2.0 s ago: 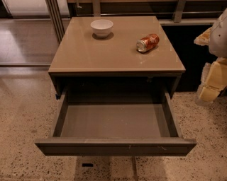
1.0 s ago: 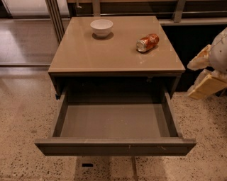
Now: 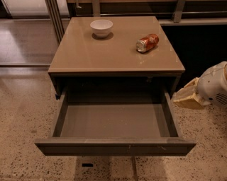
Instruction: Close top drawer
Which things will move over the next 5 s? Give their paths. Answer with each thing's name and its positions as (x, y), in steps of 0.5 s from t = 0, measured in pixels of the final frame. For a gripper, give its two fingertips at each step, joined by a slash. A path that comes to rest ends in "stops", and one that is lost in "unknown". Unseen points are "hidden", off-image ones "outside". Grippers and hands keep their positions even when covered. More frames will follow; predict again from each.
grey drawer: (116, 119) (116, 119) (116, 119) (116, 119) (116, 119) (116, 119) (116, 119) (116, 117) (116, 115) (116, 113) (116, 109)
robot gripper with yellow fingers: (172, 101)/(173, 97) (171, 109)/(171, 105) (166, 129)/(167, 126) (165, 137)/(167, 135) (165, 141)/(166, 139) (165, 142)/(167, 140) (167, 143)/(168, 141) (167, 141)/(169, 139) (166, 139)/(168, 136) (166, 137)/(167, 135) (165, 133)/(167, 131)

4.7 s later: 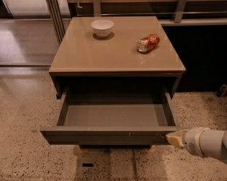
grey drawer: (116, 112) (115, 108) (115, 104) (115, 99) (116, 95) (116, 92) (116, 89) stops
robot gripper with yellow fingers: (166, 136)/(167, 134) (165, 132)/(167, 130) (165, 127)/(166, 125) (163, 120)/(164, 119) (161, 113)/(162, 111) (159, 106)/(160, 104) (156, 99)/(157, 97) (155, 99)/(157, 97) (157, 107)/(158, 105) (158, 116)/(160, 114) (160, 120)/(161, 118)

